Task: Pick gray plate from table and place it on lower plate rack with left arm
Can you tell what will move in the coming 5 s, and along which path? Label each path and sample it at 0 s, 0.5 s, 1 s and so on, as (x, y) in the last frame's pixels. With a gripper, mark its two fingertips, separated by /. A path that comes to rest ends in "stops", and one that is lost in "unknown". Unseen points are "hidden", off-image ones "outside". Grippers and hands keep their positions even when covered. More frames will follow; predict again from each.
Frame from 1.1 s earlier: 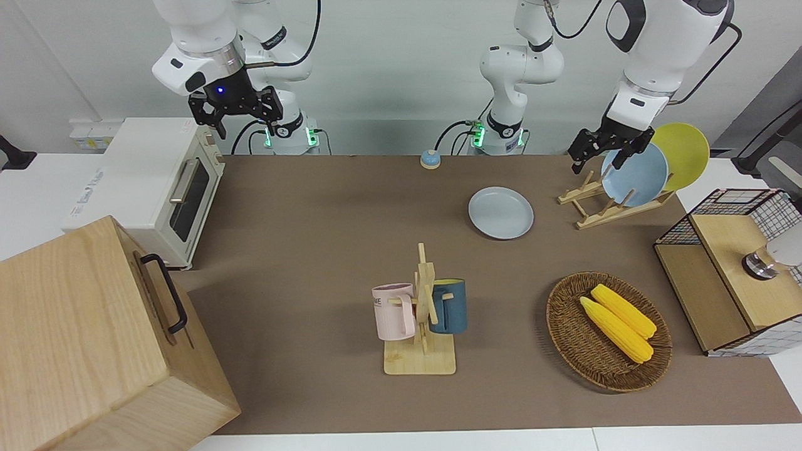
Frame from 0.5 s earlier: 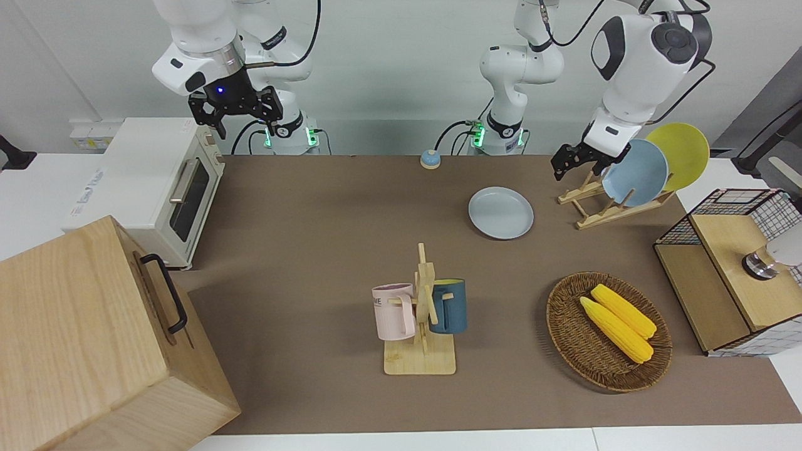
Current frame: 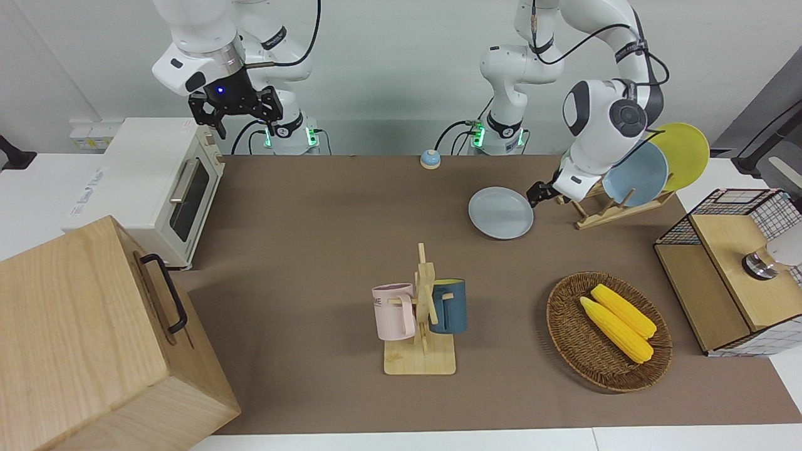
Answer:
gray plate: (501, 213) (501, 213) (501, 213) (499, 214) (500, 218) (510, 218) (531, 210) (566, 195) (600, 179) (615, 180) (603, 188)
right gripper: (530, 207)/(553, 203) (521, 211)/(535, 211) (517, 212)/(524, 215) (517, 211)/(522, 214) (519, 210)/(523, 213) (532, 205)/(536, 209) (556, 196)/(558, 199) (589, 181)/(591, 184) (622, 165)/(624, 169) (630, 161)/(632, 165) (619, 168)/(622, 172)

